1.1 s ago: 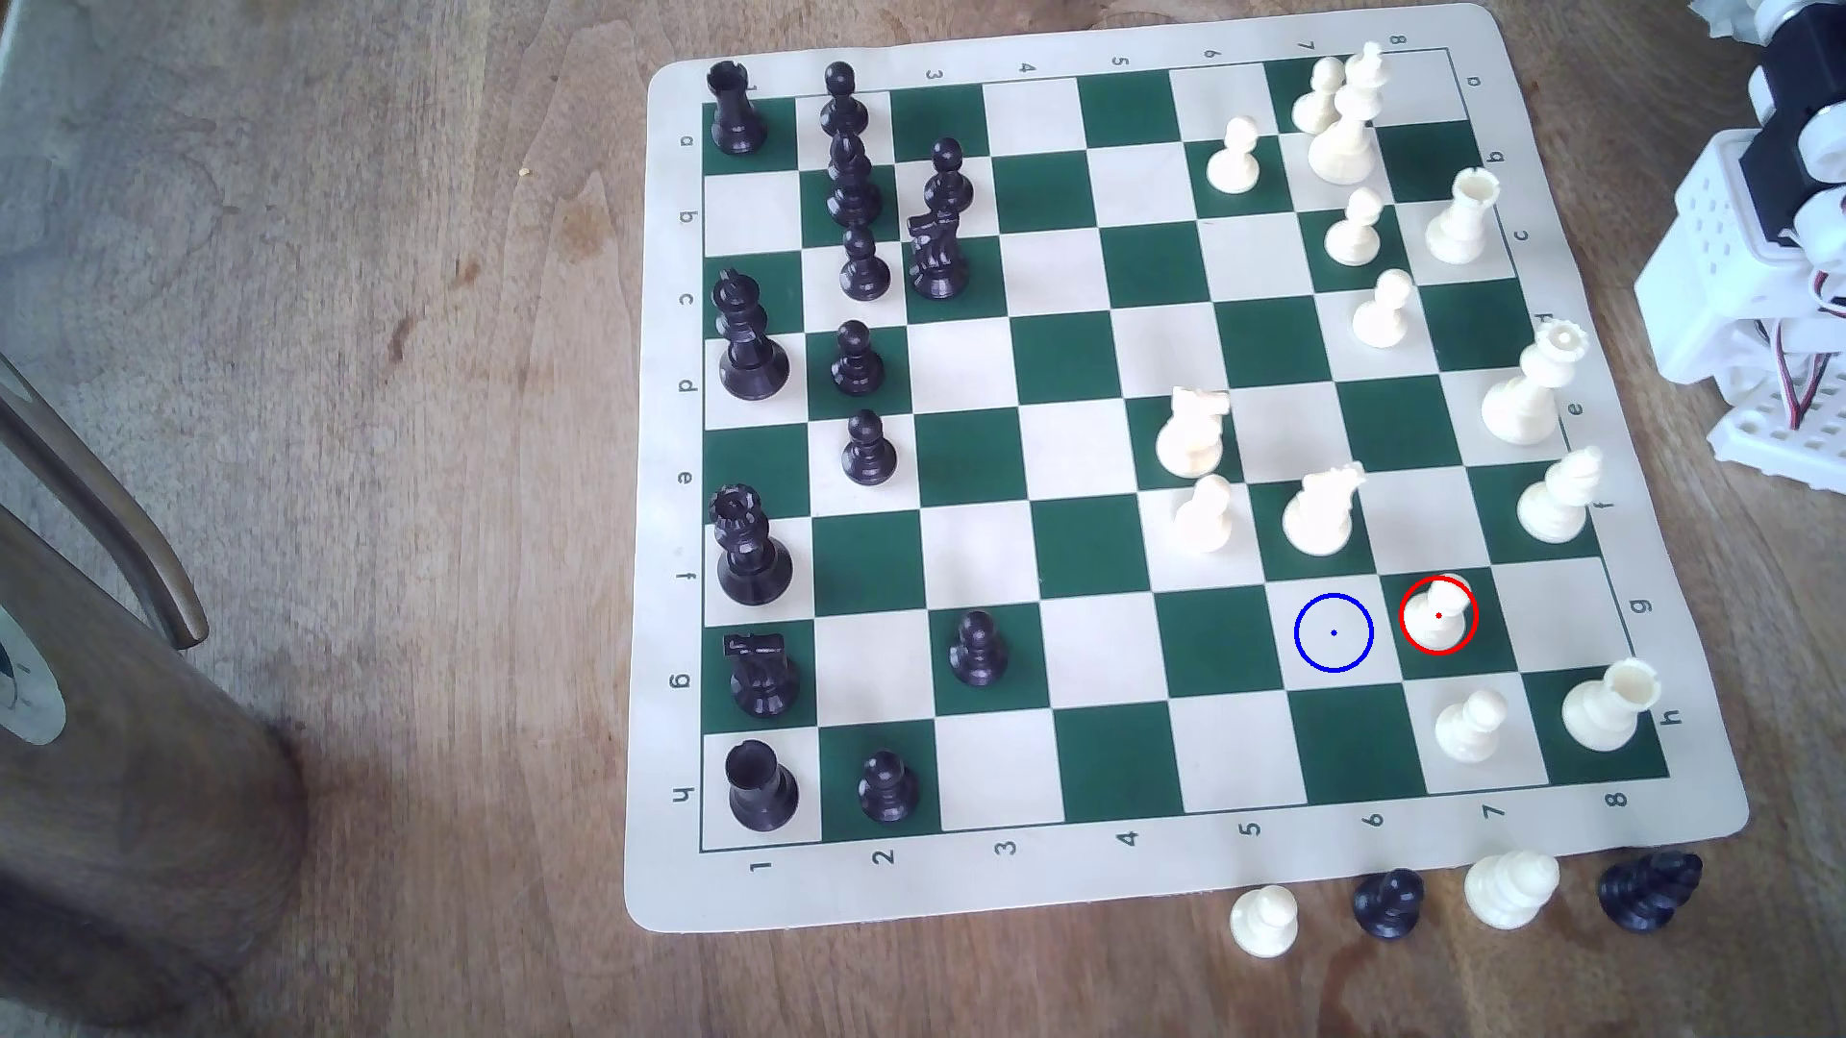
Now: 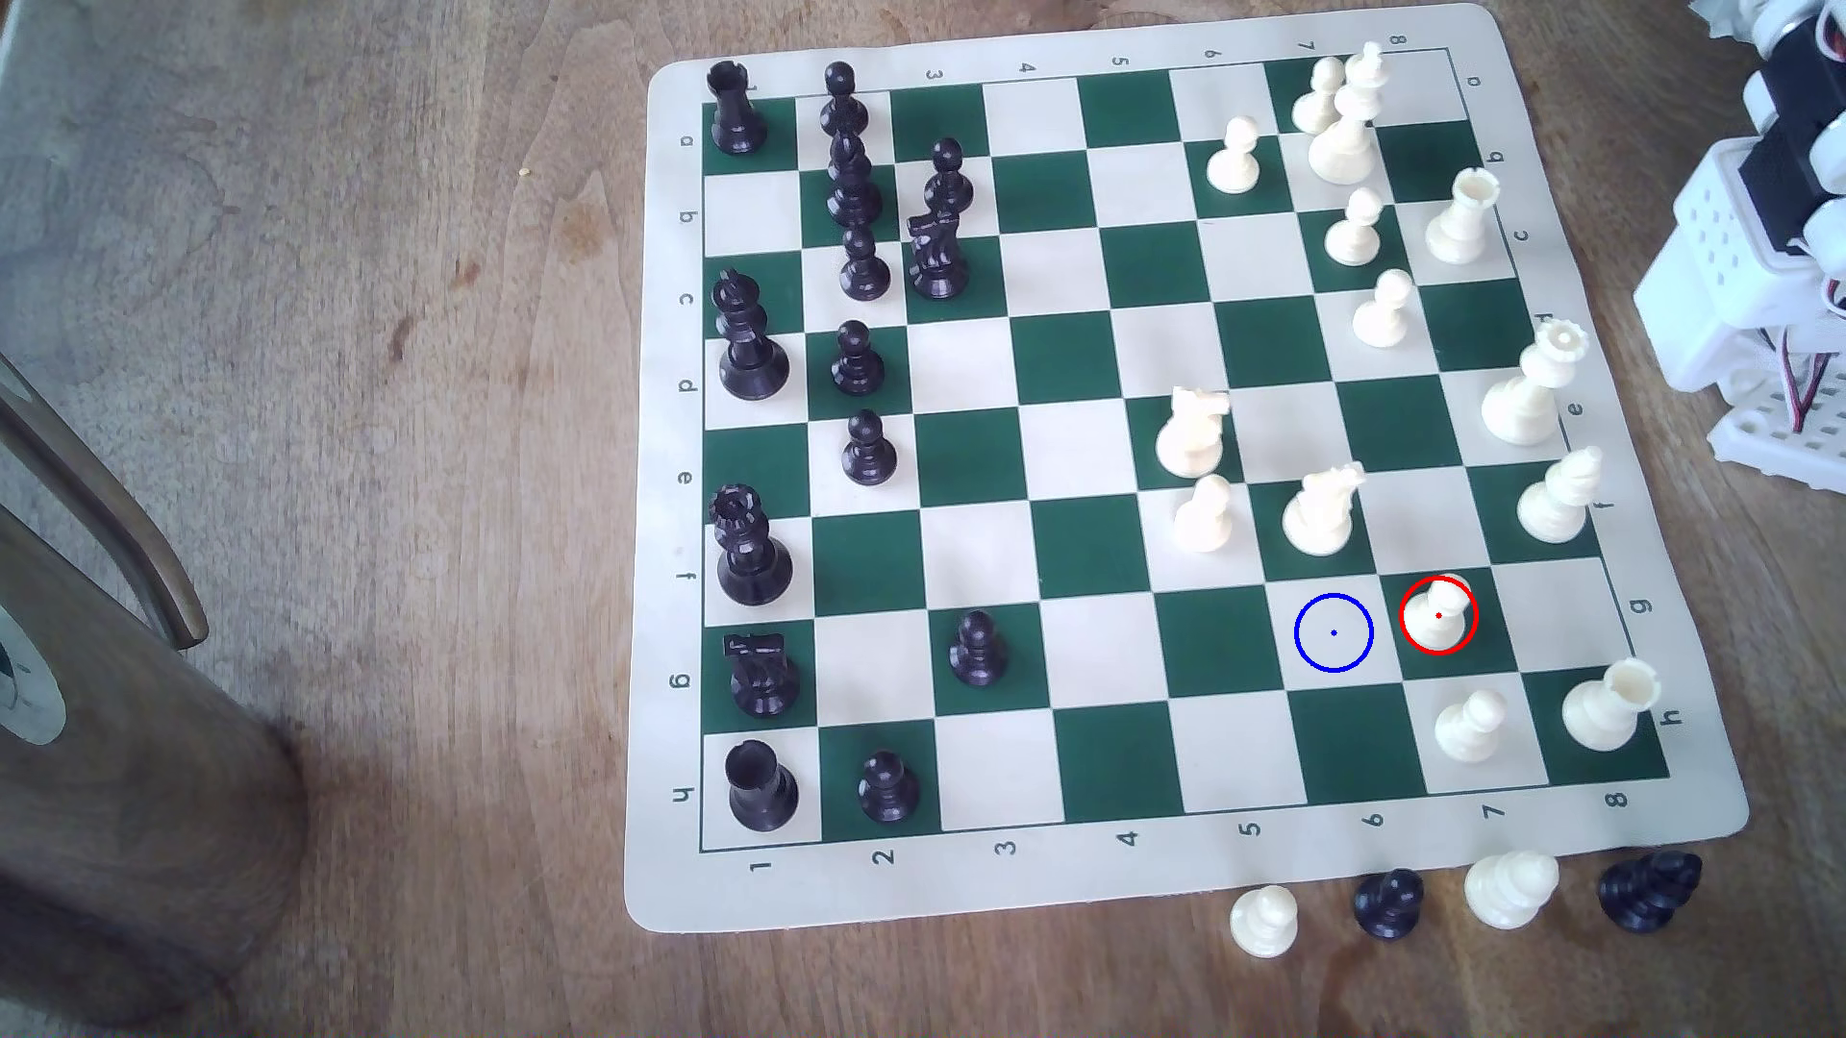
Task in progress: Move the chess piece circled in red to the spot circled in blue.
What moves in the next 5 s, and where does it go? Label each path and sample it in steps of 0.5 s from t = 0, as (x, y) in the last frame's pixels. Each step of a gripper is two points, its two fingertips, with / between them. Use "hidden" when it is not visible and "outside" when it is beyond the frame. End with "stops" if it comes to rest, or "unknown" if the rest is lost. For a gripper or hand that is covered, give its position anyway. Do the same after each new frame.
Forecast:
white pawn: (1436, 611) (1436, 611) (1436, 611) (1436, 611) (1436, 611) (1436, 611) (1436, 611) (1436, 611) (1424, 602) (1392, 578) (1360, 590)
gripper: outside (1318, 140)/(1317, 139) (1400, 385)/(1387, 362) (1501, 537)/(1485, 497) (1508, 604)/(1483, 541) (1482, 615)/(1456, 555) (1460, 621)/(1441, 574) (1458, 625)/(1439, 578) (1460, 626)/(1453, 610) (1434, 551)/(1428, 534) (1363, 619)/(1357, 603)

